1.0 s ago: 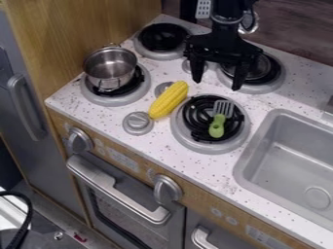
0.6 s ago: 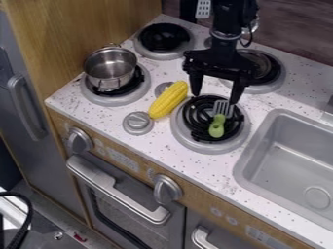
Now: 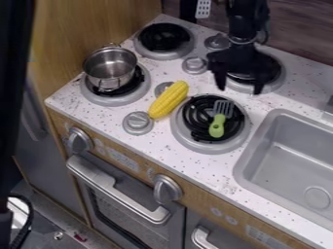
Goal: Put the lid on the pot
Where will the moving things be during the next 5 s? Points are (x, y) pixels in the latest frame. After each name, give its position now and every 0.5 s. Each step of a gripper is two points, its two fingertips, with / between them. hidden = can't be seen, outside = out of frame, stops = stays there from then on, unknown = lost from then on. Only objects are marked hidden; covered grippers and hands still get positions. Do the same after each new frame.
round metal pot lid: (245, 64) (245, 64) (245, 64) (245, 64) (245, 64) (245, 65) (246, 66) (236, 50) (194, 36) (152, 44) (111, 52)
black robot gripper: (221, 90)/(257, 95) (241, 75)/(273, 81) (245, 63)/(275, 70) (236, 53)/(267, 57) (230, 61)/(261, 62) (235, 63)/(256, 64) (240, 64)/(250, 65) (231, 48)/(242, 49) (188, 34)/(200, 35) (146, 42)/(158, 41) (103, 50)/(117, 48)

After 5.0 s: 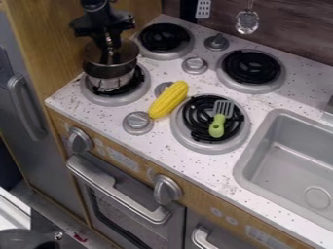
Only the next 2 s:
round metal pot lid: (111, 52) (109, 60) (109, 65) stops
black robot gripper: (103, 50)/(117, 48) (101, 59)/(115, 57) (100, 64)/(118, 60) (104, 55)/(131, 50) (119, 35)/(150, 32)

